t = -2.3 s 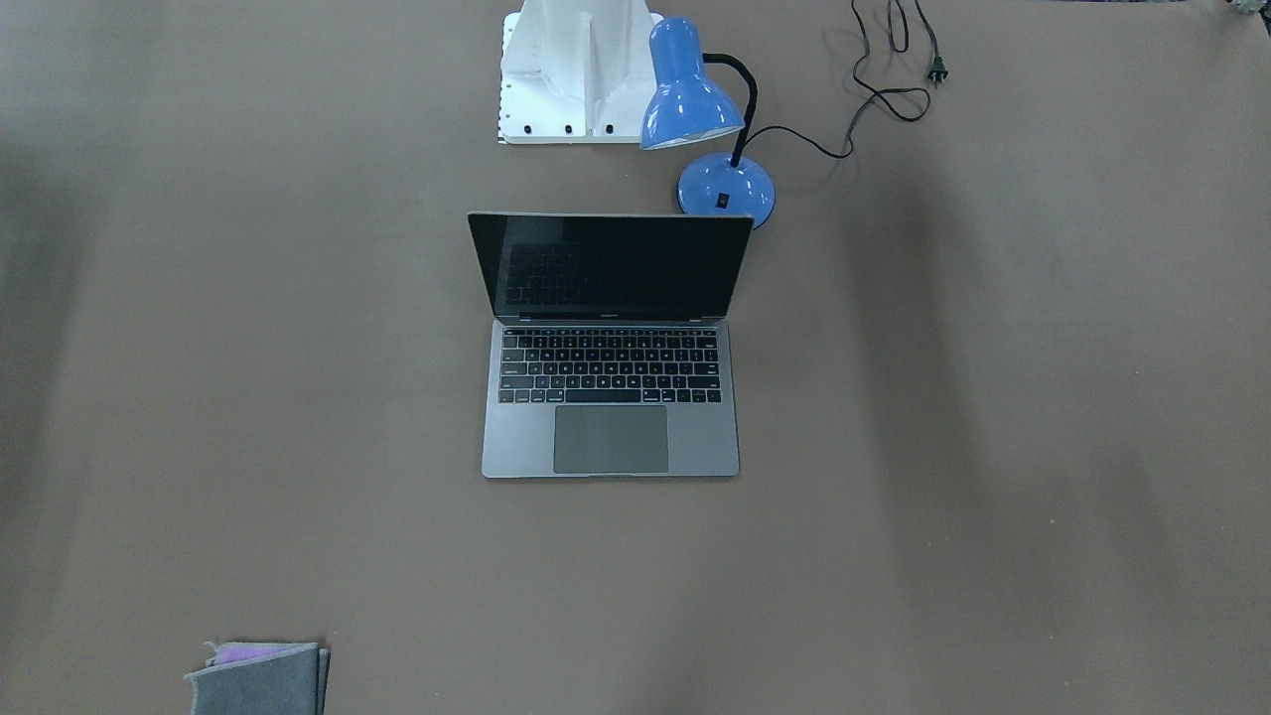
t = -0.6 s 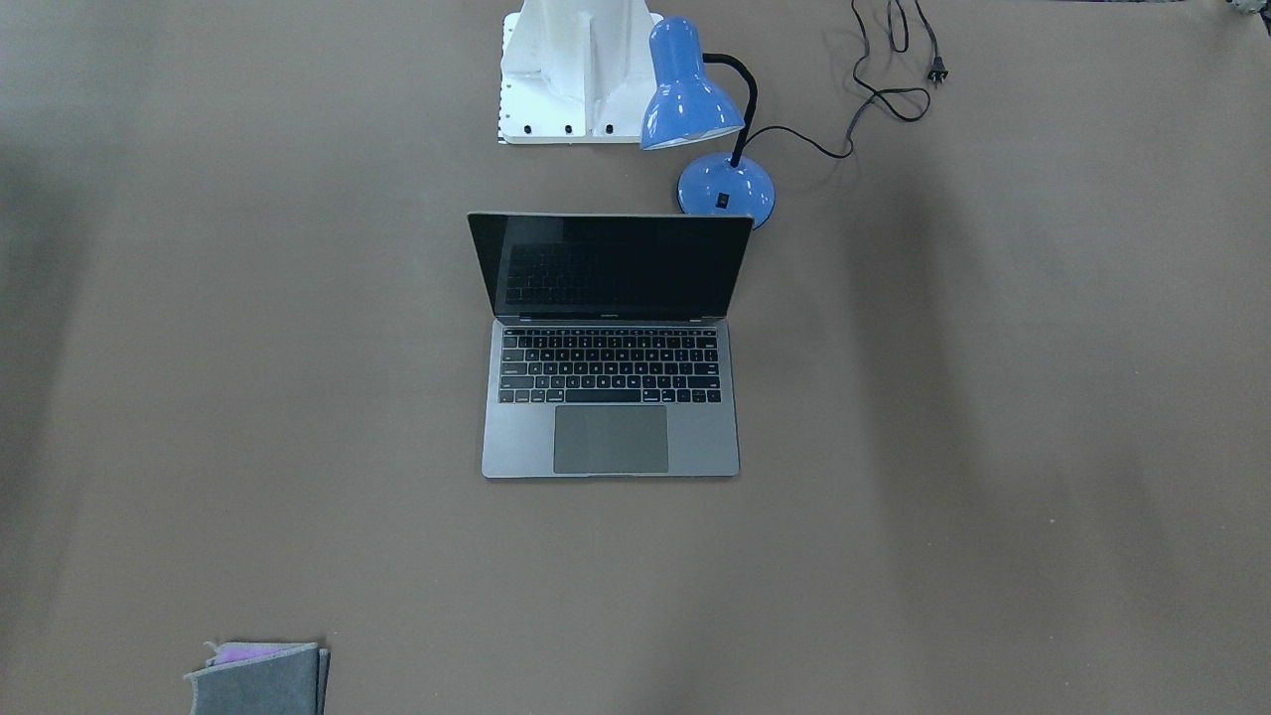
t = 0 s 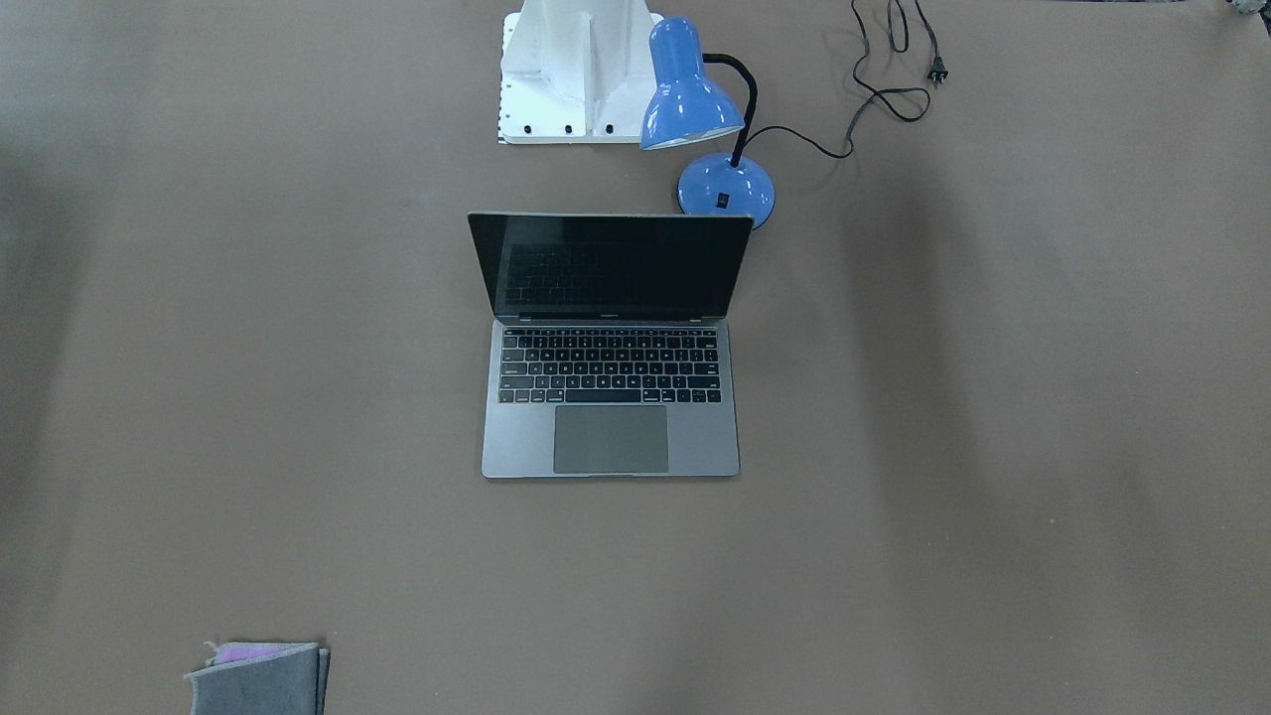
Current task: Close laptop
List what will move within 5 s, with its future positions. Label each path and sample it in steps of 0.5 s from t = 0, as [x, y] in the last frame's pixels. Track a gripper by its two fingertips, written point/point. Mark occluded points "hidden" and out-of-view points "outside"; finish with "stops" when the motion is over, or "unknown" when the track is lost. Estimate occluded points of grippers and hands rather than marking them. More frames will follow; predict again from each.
robot's left gripper: outside outside outside [1221, 349]/[1153, 342] [1050, 353]/[995, 346] [917, 317]/[896, 312] [835, 271]/[835, 271] [798, 237]/[798, 237] [768, 207]/[768, 207] [743, 198]/[743, 198] [723, 195]/[723, 195]
robot's right gripper: outside outside outside outside [99, 359]/[27, 380] [291, 319]/[249, 332] [374, 261]/[374, 261] [411, 191]/[411, 191] [434, 163]/[434, 163] [451, 167]/[451, 167] [476, 182]/[476, 182]

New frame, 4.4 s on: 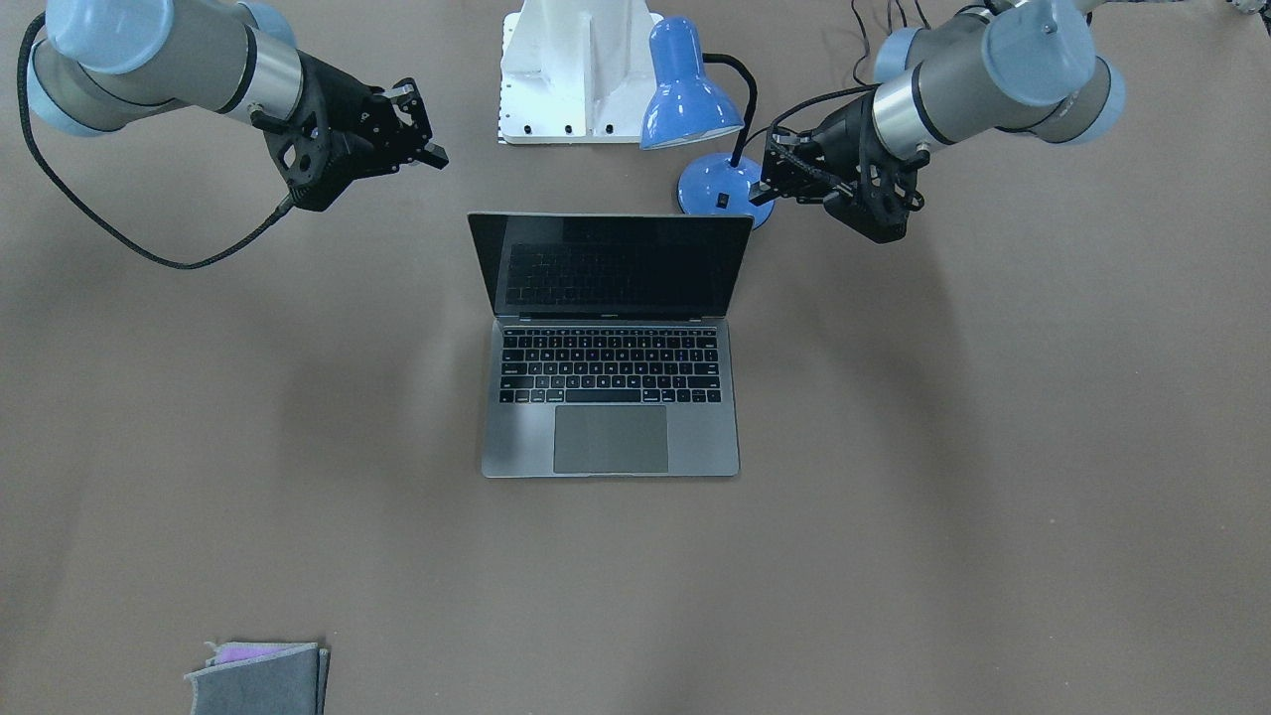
silver laptop: [610, 344] [610, 344] [610, 345] [610, 350] [610, 366] [610, 391] stops
robot's left gripper: [748, 200]/[748, 200] [727, 195]/[727, 195] [713, 202]/[713, 202] [705, 207]/[705, 207] [699, 251]/[699, 251] [715, 327]/[715, 327] [718, 366]/[718, 366] [709, 424]/[709, 424] [711, 460]/[711, 460] [703, 462]/[703, 462] [695, 458]/[695, 458]
robot's right gripper: [447, 163]/[447, 163] [472, 178]/[472, 178] [480, 193]/[480, 193] [485, 221]/[485, 221] [498, 264]/[498, 264] [496, 321]/[496, 321] [522, 392]/[522, 392] [529, 427]/[529, 427] [541, 446]/[541, 446] [553, 458]/[553, 458] [553, 469]/[553, 469]

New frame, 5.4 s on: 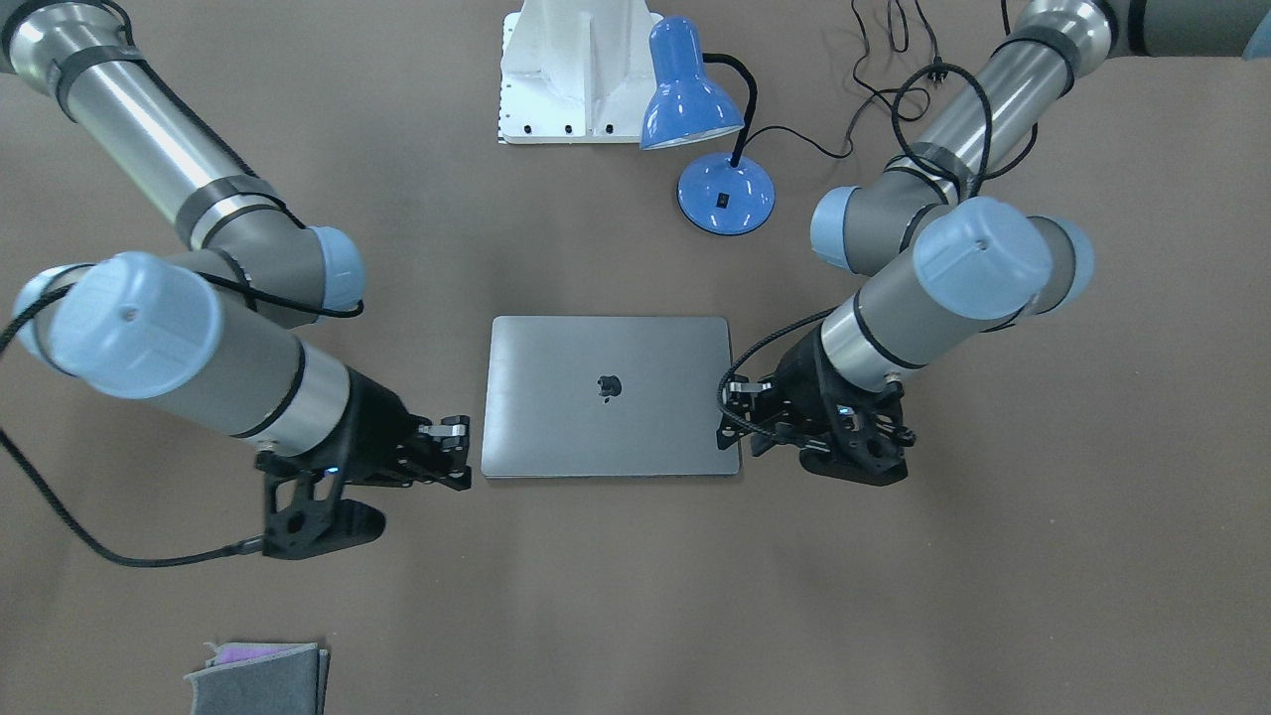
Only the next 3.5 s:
robot's left gripper: [744, 451]/[723, 447] [1011, 447]/[937, 437] outside/[1242, 359] outside outside stops
robot's right gripper: [463, 481]/[460, 482] [249, 502]/[185, 512] outside outside outside outside stops

